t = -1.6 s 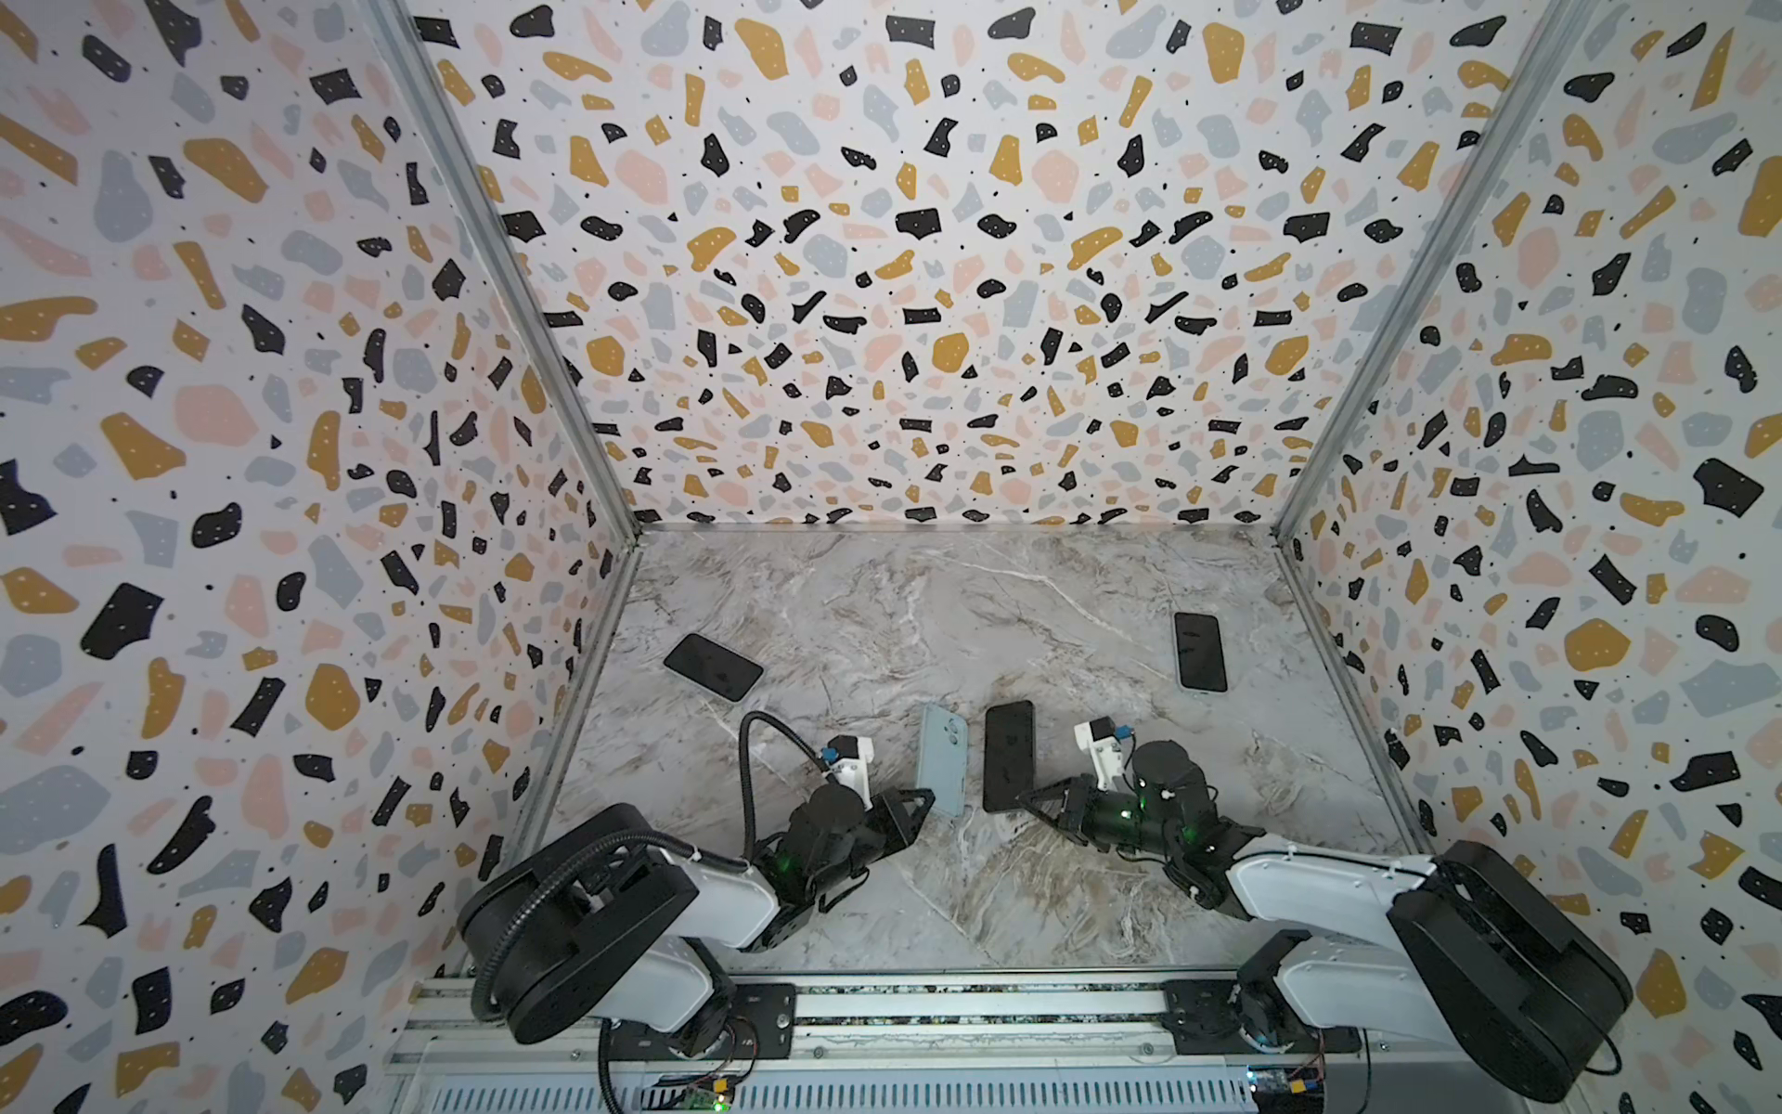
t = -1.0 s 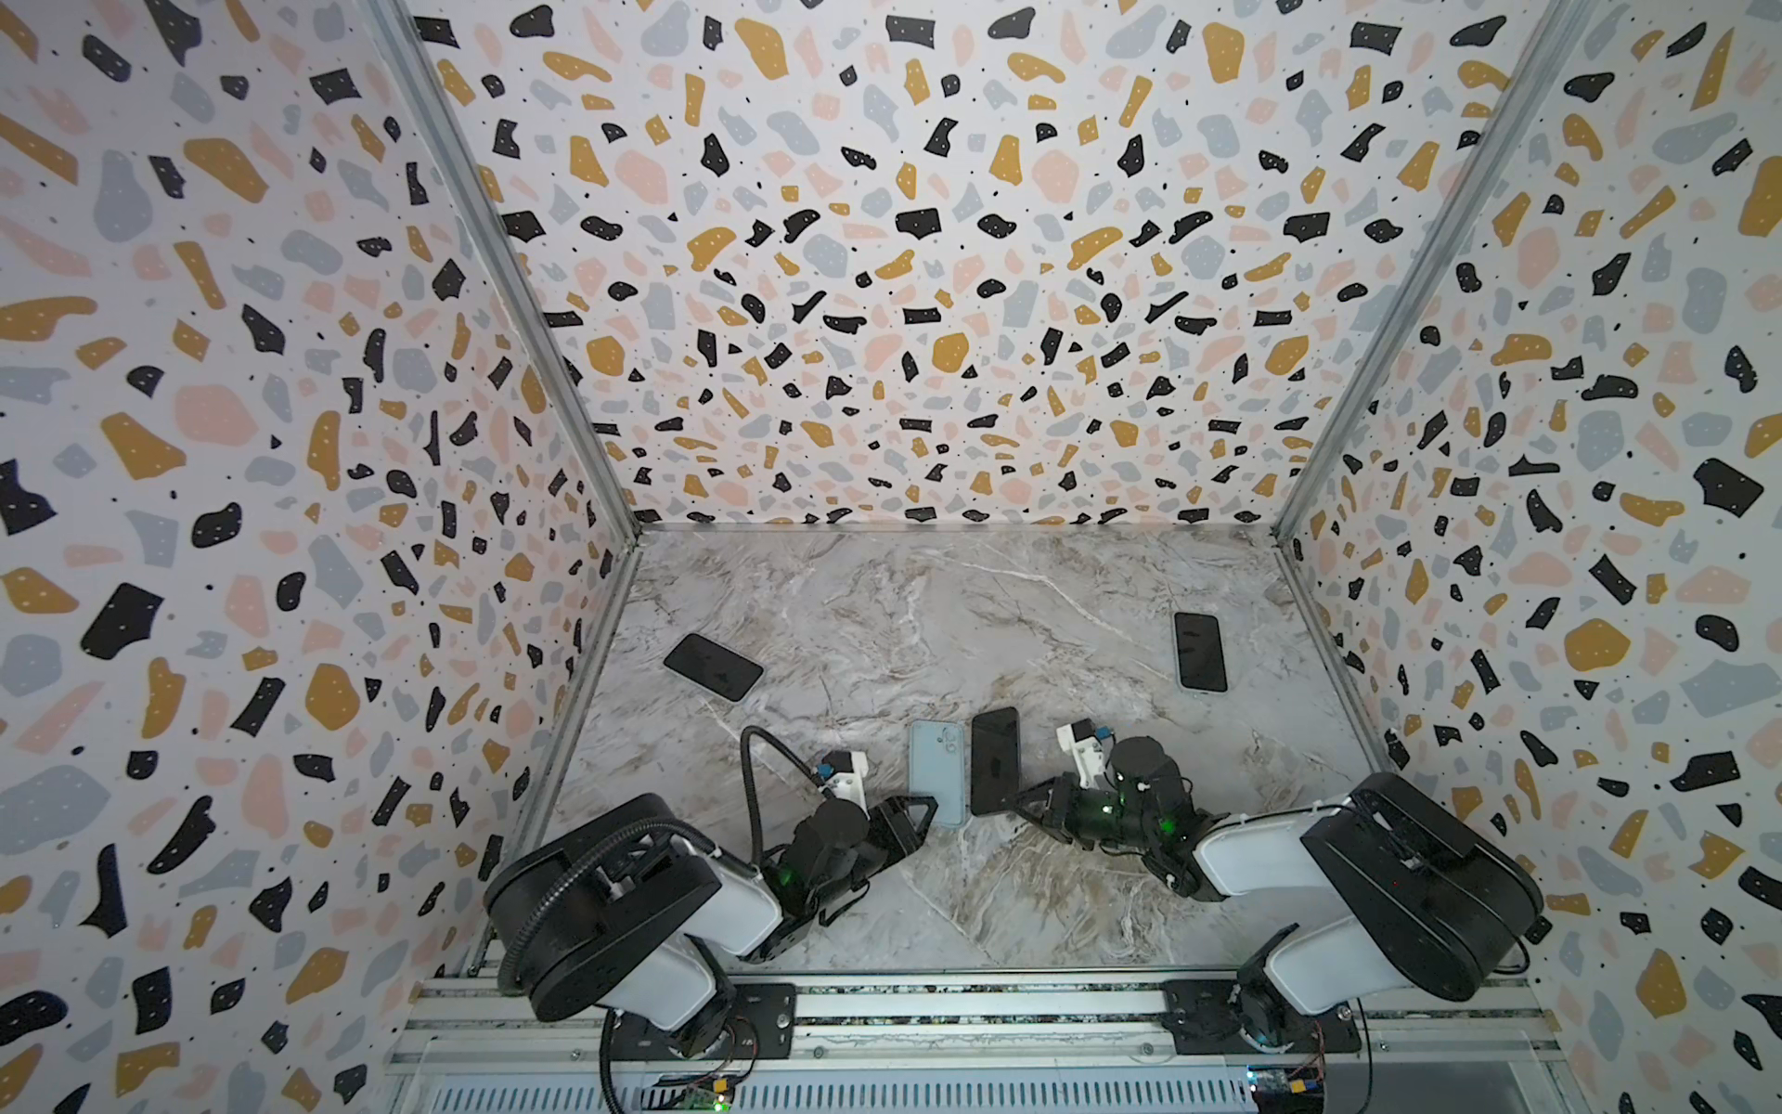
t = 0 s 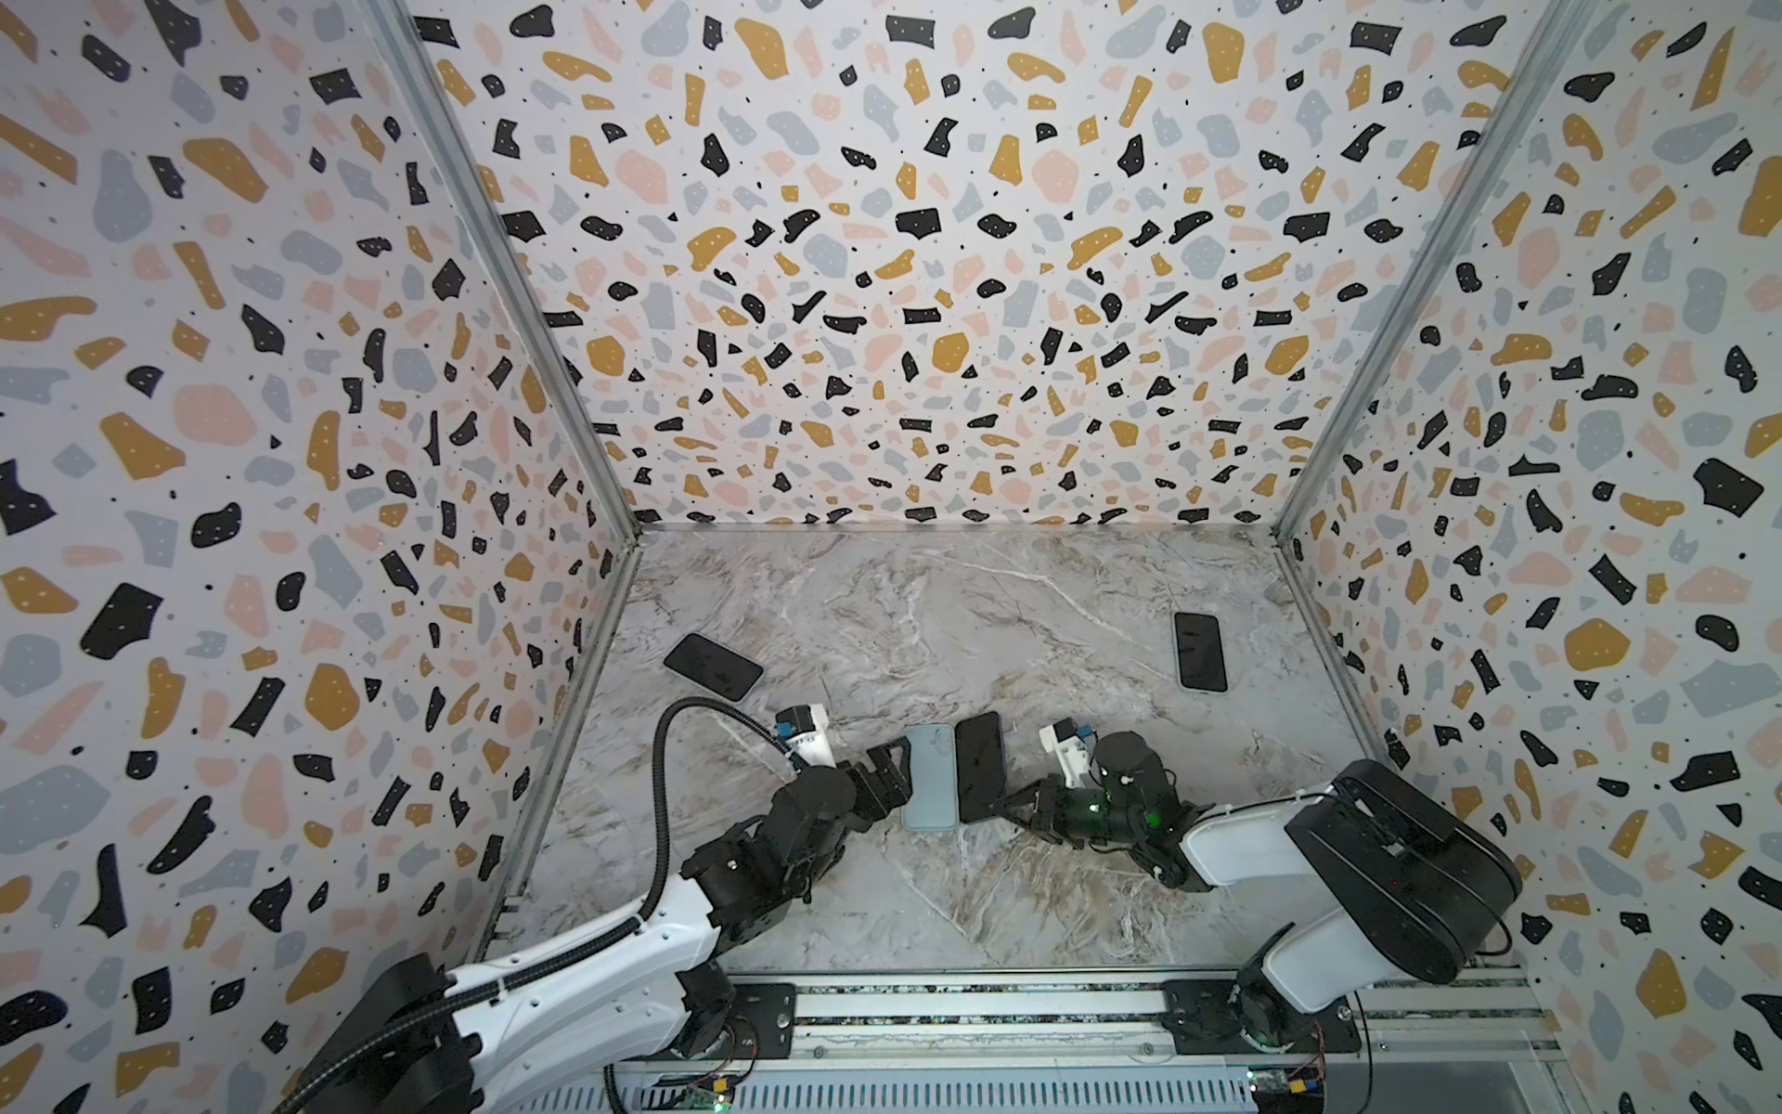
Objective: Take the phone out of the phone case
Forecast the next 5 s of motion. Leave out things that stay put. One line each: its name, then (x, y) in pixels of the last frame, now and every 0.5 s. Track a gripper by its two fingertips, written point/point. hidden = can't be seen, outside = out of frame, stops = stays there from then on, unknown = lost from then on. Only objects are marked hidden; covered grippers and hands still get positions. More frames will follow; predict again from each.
robot's left gripper: (850, 765)/(905, 743) (831, 756)/(893, 736) (833, 749)/(899, 731) (858, 733)/(925, 724) (913, 701)/(980, 714) (916, 668)/(987, 691) (907, 677)/(979, 702) (900, 679)/(973, 703) (899, 679)/(972, 703) (899, 680)/(972, 704) (908, 695)/(979, 711)
robot's right gripper: (994, 809)/(997, 811) (983, 808)/(992, 814) (981, 803)/(1007, 817) (997, 772)/(1037, 781) (1112, 691)/(1175, 705) (1171, 671)/(1239, 684) (1170, 664)/(1233, 673) (1176, 664)/(1234, 673) (1175, 653)/(1229, 661) stops

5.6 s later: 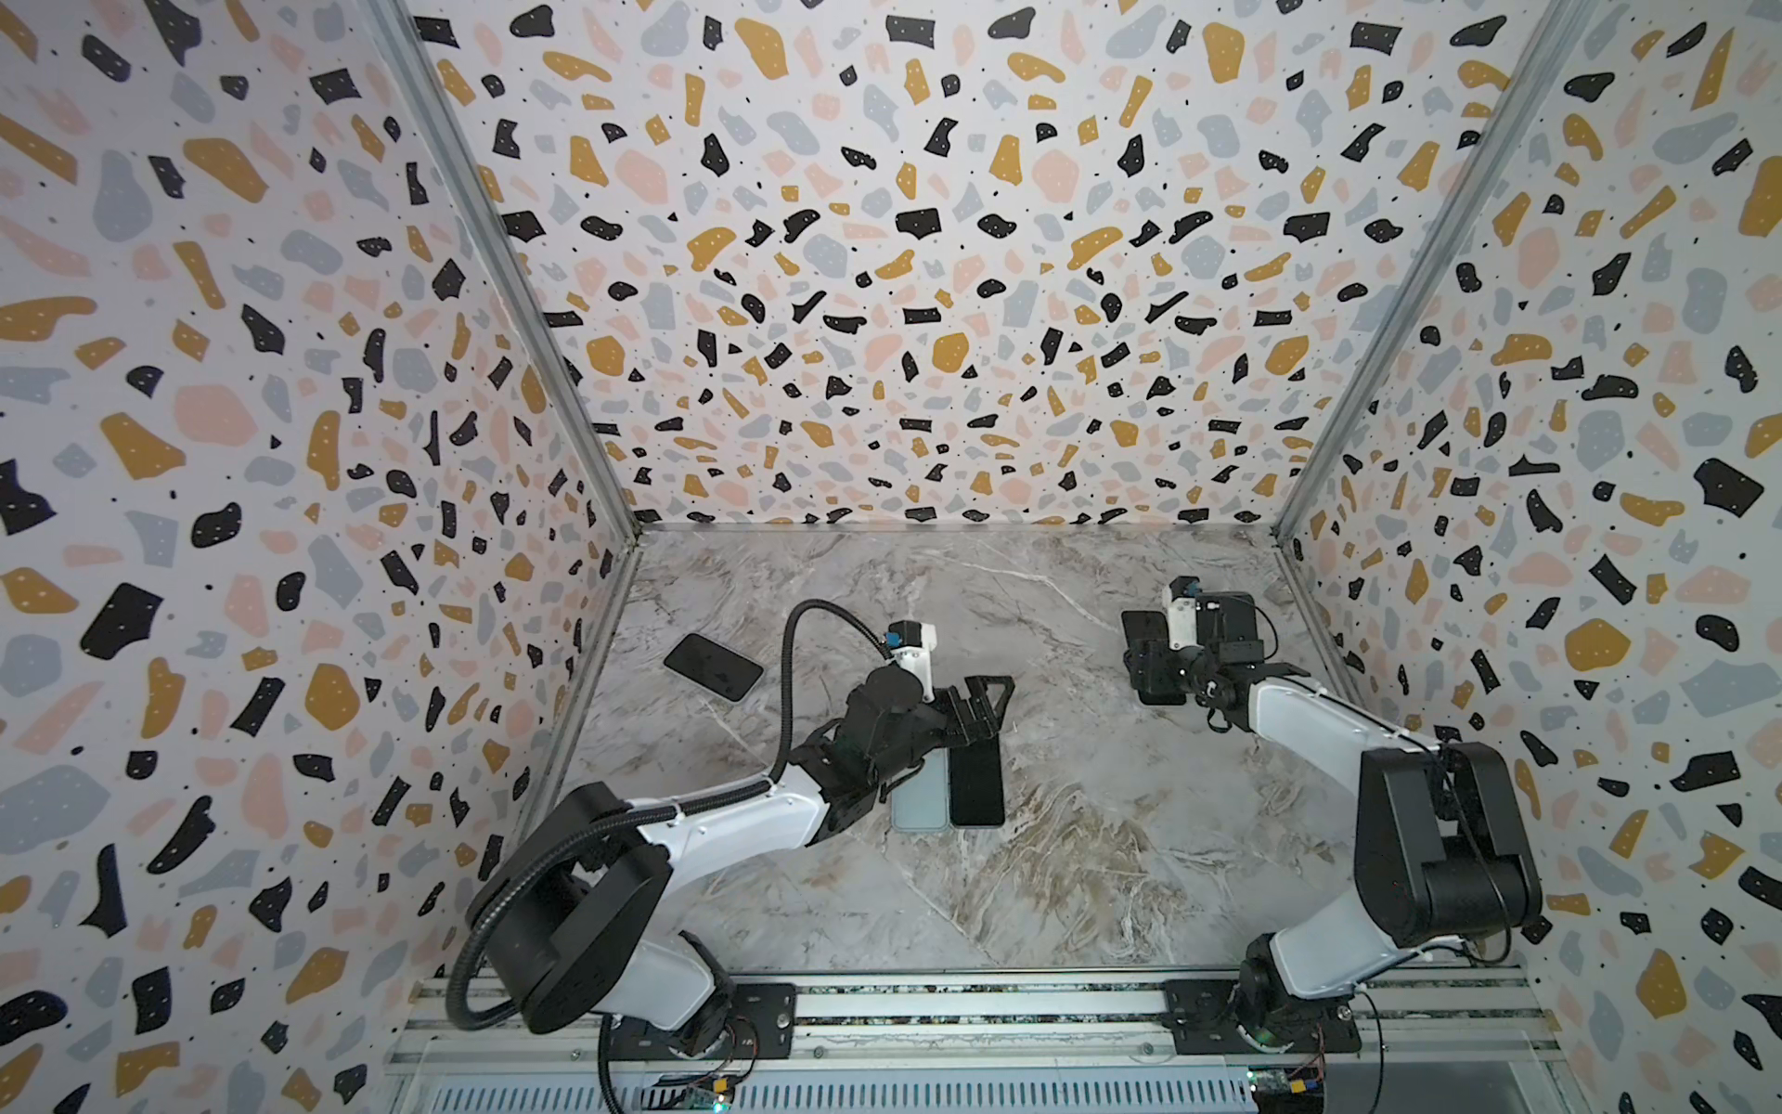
black phone: (1150, 654) (1052, 680) (1047, 686) (1041, 691) (1025, 679) (972, 593) (988, 607) (997, 613) stops
light blue phone case: (1150, 654) (1052, 680) (1047, 686) (1041, 691) (1025, 679) (972, 593) (988, 607) (997, 613) stops
robot's left gripper: (956, 692)/(1009, 683) (992, 695)/(1027, 674) (1006, 684)/(1022, 670) (1012, 678)/(1015, 675) (983, 666)/(986, 663) (922, 580)/(922, 578) (938, 591)/(937, 589) (946, 598)/(944, 596) stops
robot's right gripper: (1124, 657)/(1171, 657) (1033, 696)/(1071, 678) (1016, 718)/(1052, 695) (1018, 715)/(1054, 690) (1037, 695)/(1081, 669) (1082, 677)/(1091, 657) (1039, 700)/(1035, 674) (1034, 686)/(1031, 670) (1032, 680)/(1030, 673) (1030, 681)/(1029, 677) (1026, 694)/(1026, 688)

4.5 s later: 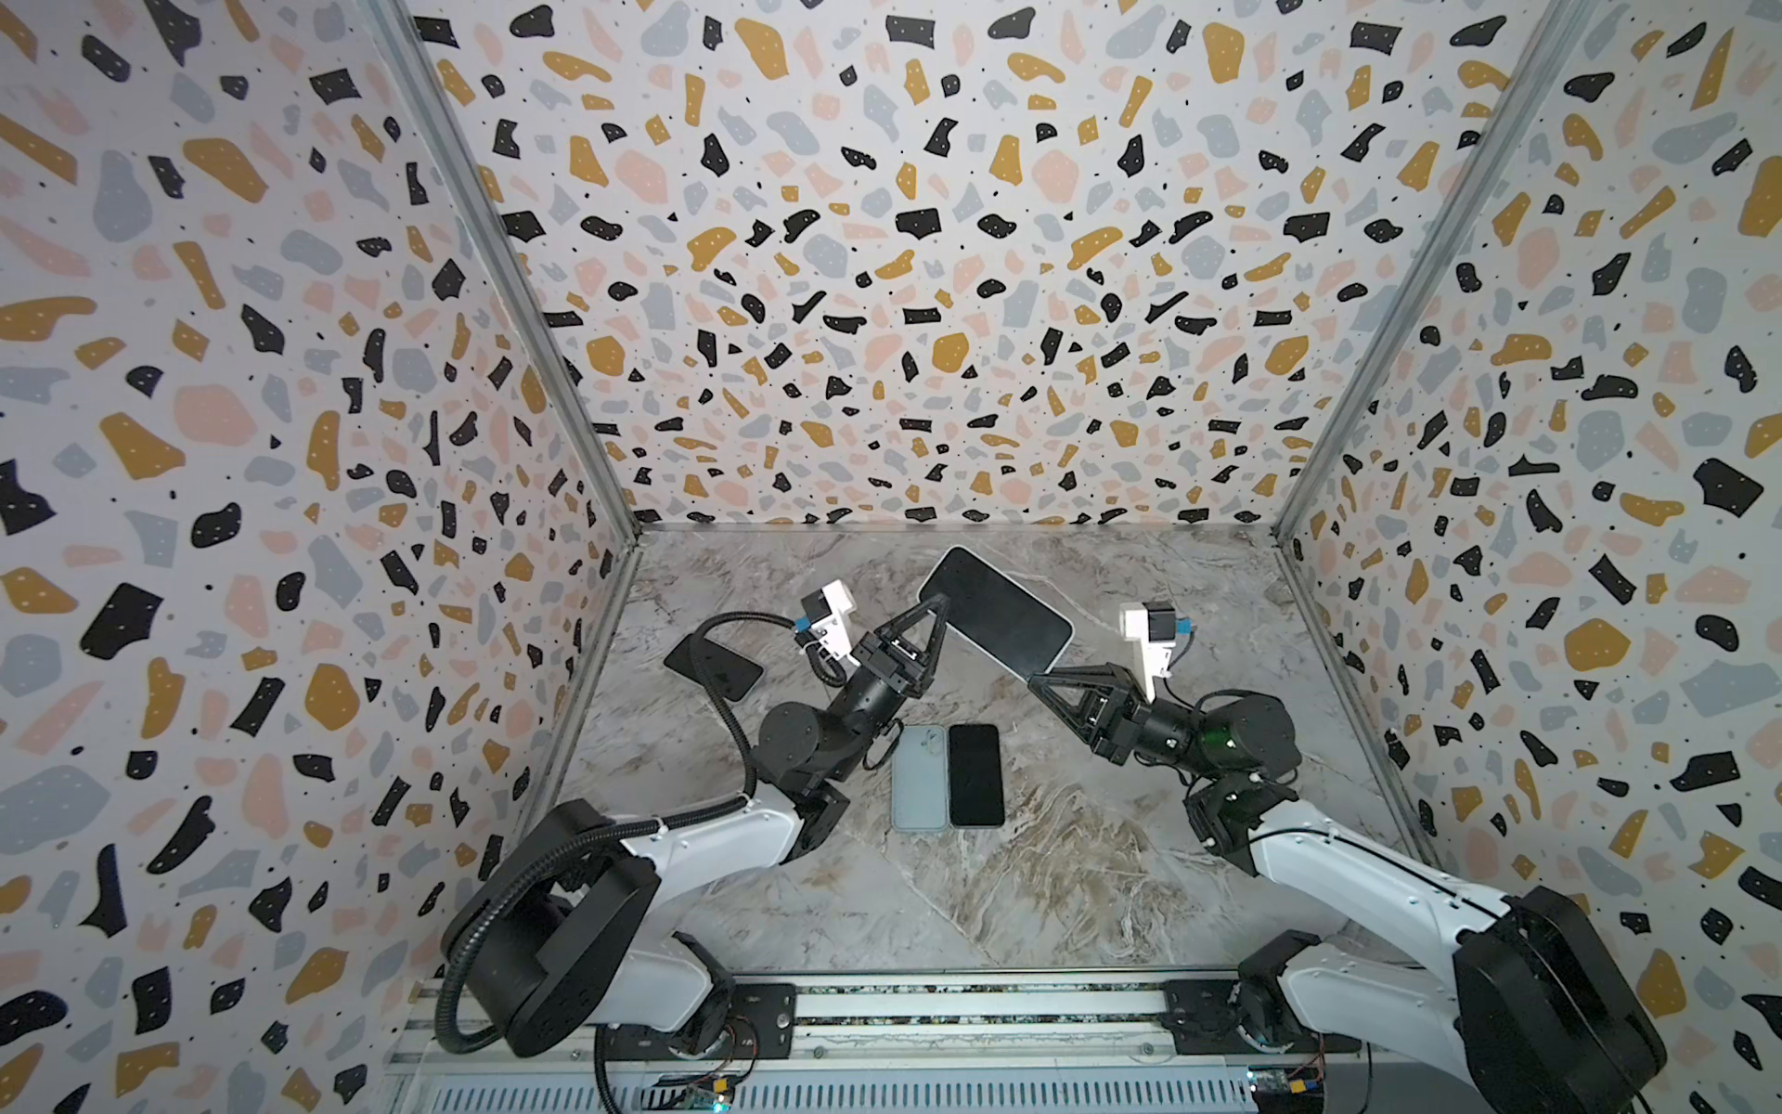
black phone: (997, 613) (999, 617) (1001, 622) (1002, 627) (1019, 652) (1030, 657) (1036, 660) (1037, 661) (1037, 661) (1036, 646) (1034, 629)
light blue phone case: (997, 613) (999, 617) (1001, 622) (1002, 627) (1019, 652) (1030, 657) (1036, 660) (1037, 661) (1037, 662) (1036, 649) (1034, 632)
robot's left gripper: (949, 600)/(948, 598) (959, 600)/(959, 597) (963, 595)/(963, 591) (966, 603)/(966, 600) (982, 621)/(983, 618) (995, 621)/(995, 620) (1001, 626)/(1000, 624) (1001, 625)/(1000, 624) (1002, 626)/(1001, 624) (1009, 610)/(1008, 608) (1013, 588)/(1010, 586)
robot's right gripper: (1030, 681)/(1029, 677) (1026, 694)/(1026, 688) (1020, 696)/(1022, 688) (1019, 705)/(1022, 696) (1071, 715)/(1086, 684) (1110, 704)/(1110, 690) (1093, 712)/(1089, 702) (1094, 710)/(1090, 702) (1092, 710)/(1091, 707) (1091, 706)/(1088, 703) (1087, 693)/(1085, 688)

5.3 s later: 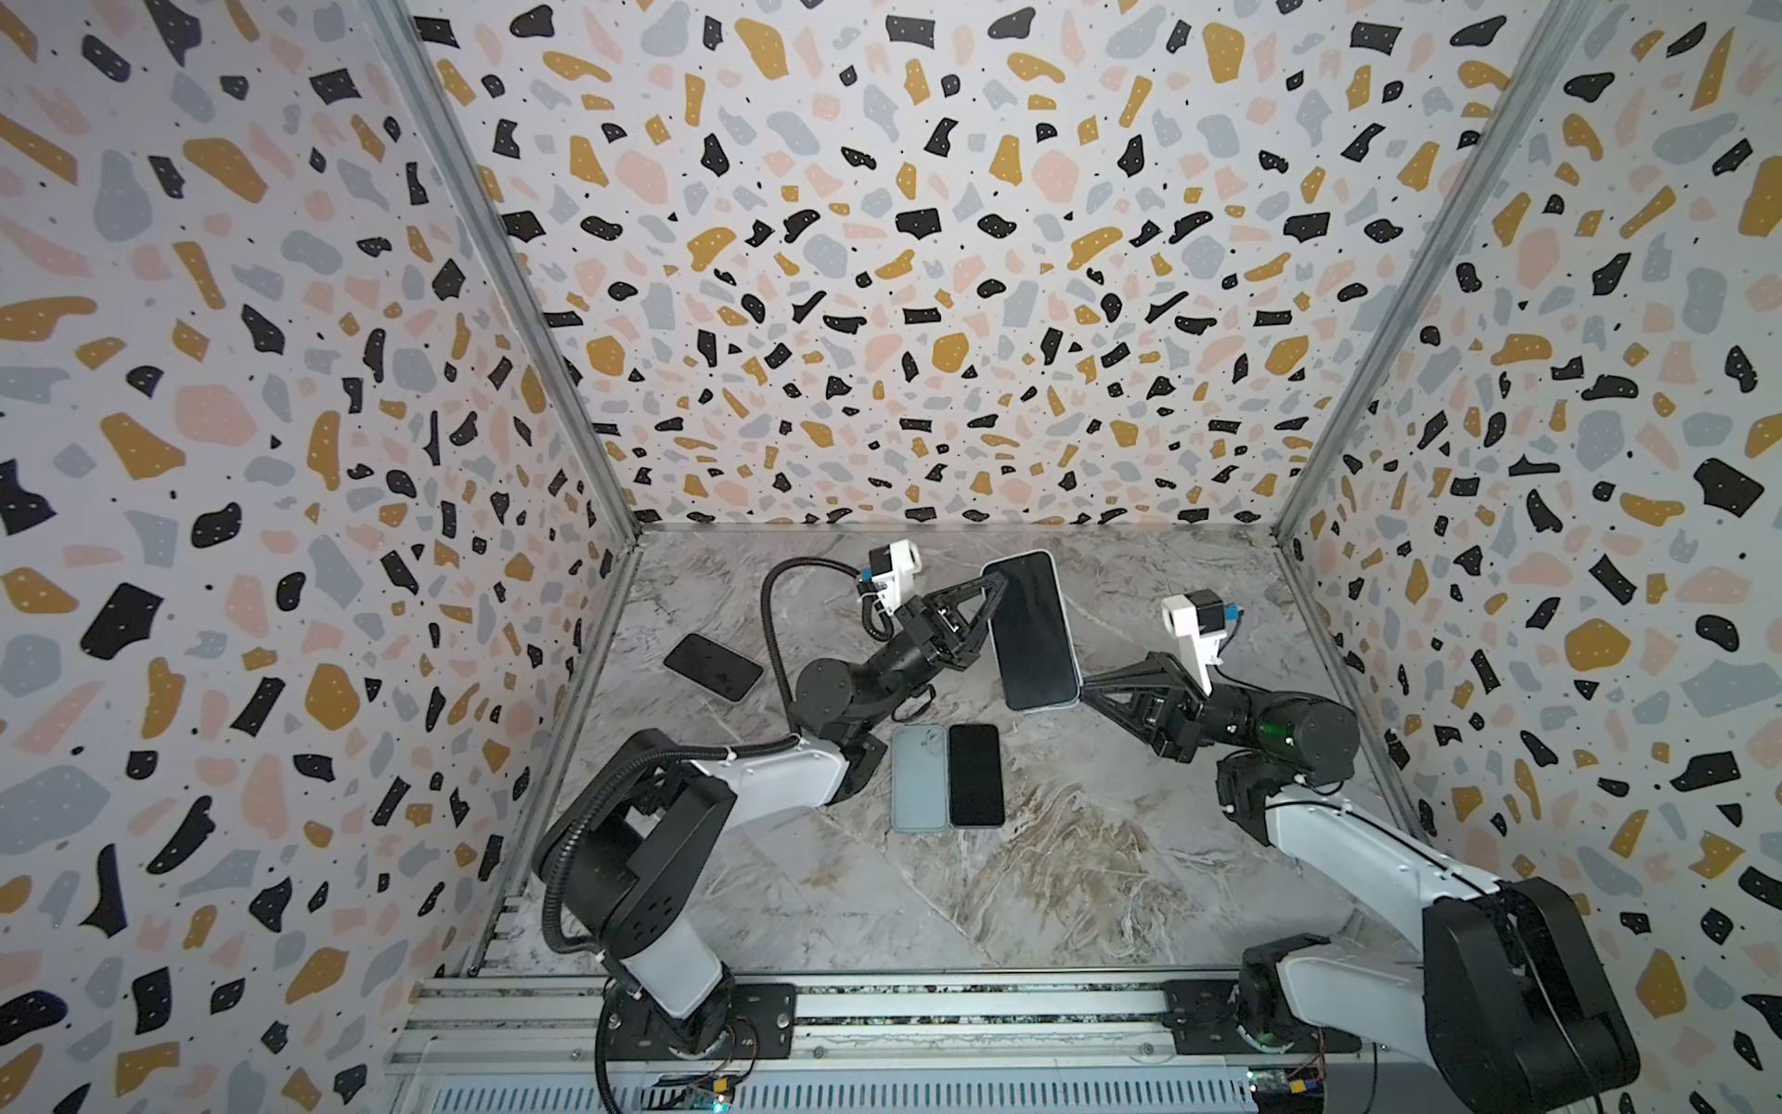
black phone: (1030, 629) (1044, 663) (1025, 666) (1025, 663) (1030, 671) stops
light blue phone case: (1030, 632) (1044, 663) (1025, 666) (1025, 666) (1030, 671) stops
robot's left gripper: (1011, 585)/(1009, 583) (1027, 608)/(1027, 606) (1010, 611)/(1013, 610) (1012, 612)/(1014, 611) (1017, 619)/(1019, 618) stops
robot's right gripper: (1081, 692)/(1079, 687) (1113, 673)/(1109, 654) (1096, 728)/(1085, 713) (1067, 759)/(1054, 756) stops

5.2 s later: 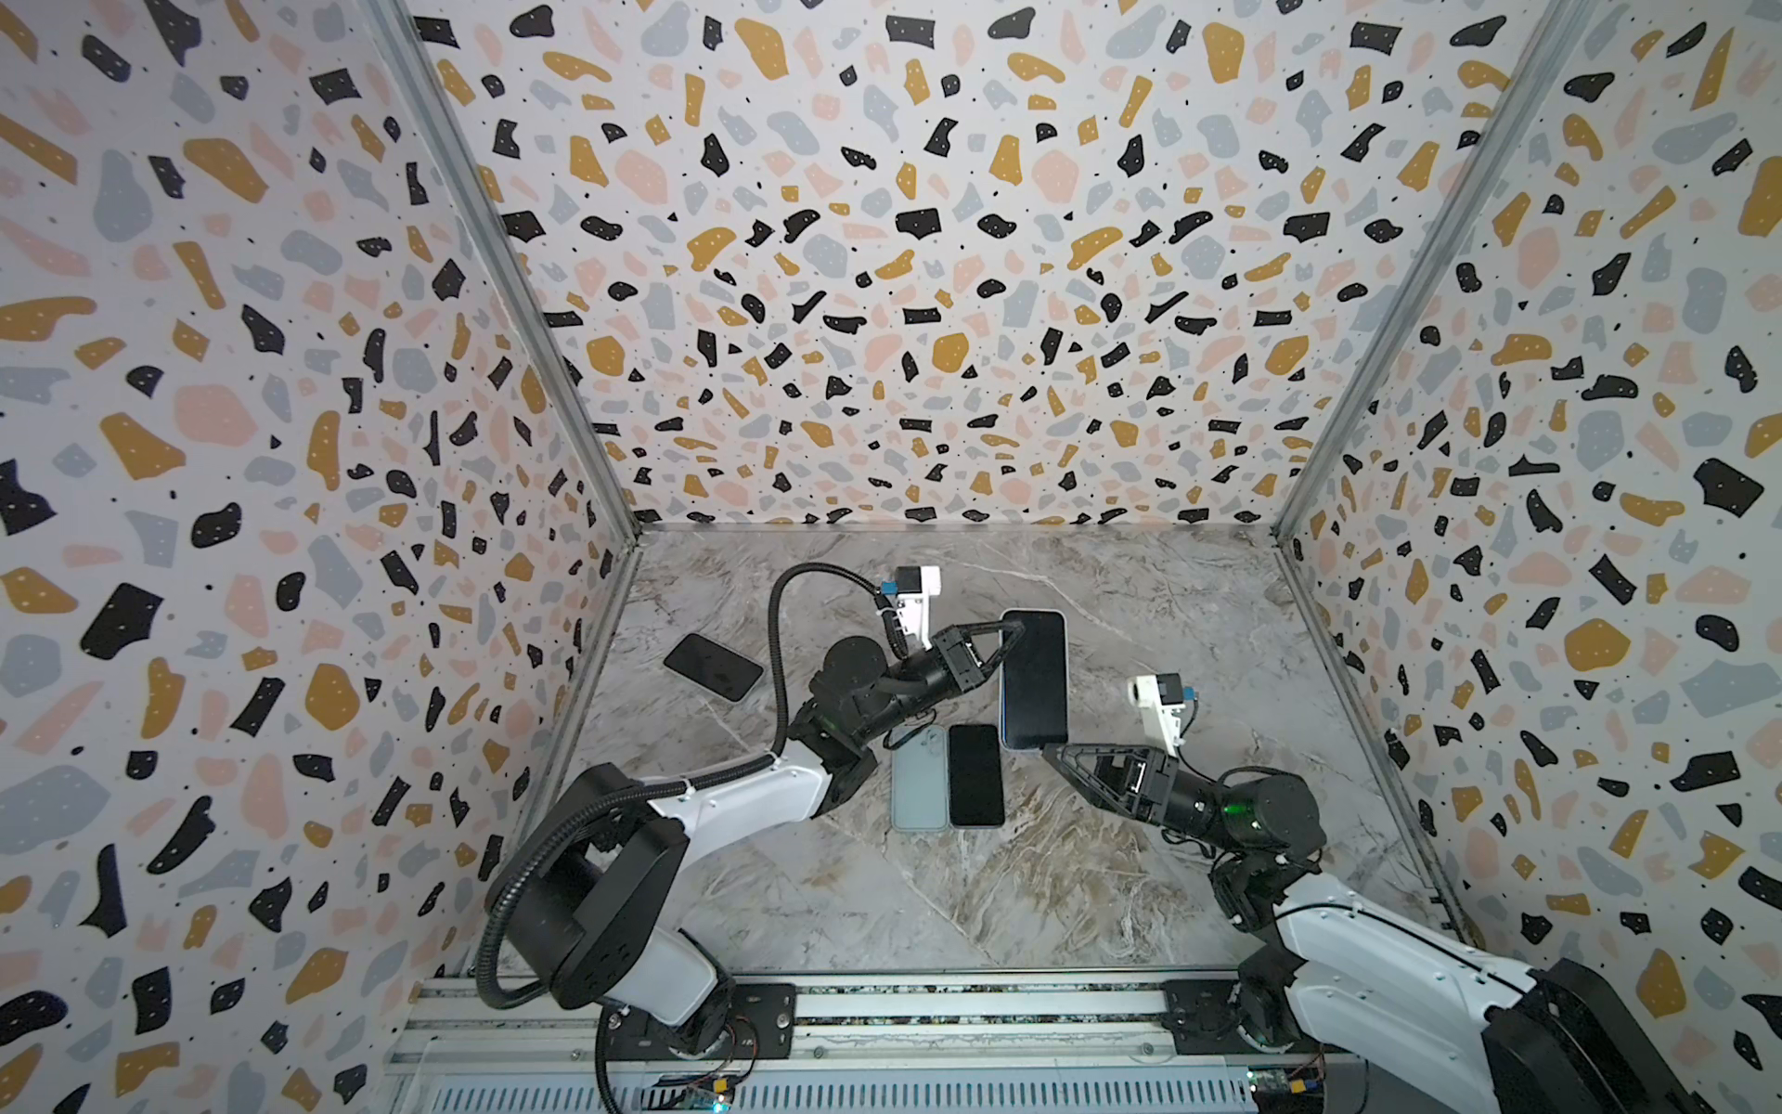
robot's left gripper: (1020, 628)/(1022, 626) (1019, 626)/(1021, 625) (1019, 624)/(1021, 623) (1025, 634)/(1027, 633) (1030, 634)/(1031, 633) (1031, 640)/(1032, 638) (1021, 664)/(1034, 656) (1011, 710)/(1025, 713) (1027, 724)/(1034, 726) stops
robot's right gripper: (1064, 752)/(1045, 752) (1059, 755)/(1042, 756) (1062, 748)/(1046, 750) (1063, 739)/(1050, 743) (1061, 739)/(1055, 741) (1061, 744)/(1059, 744) (1070, 737)/(1069, 738) stops

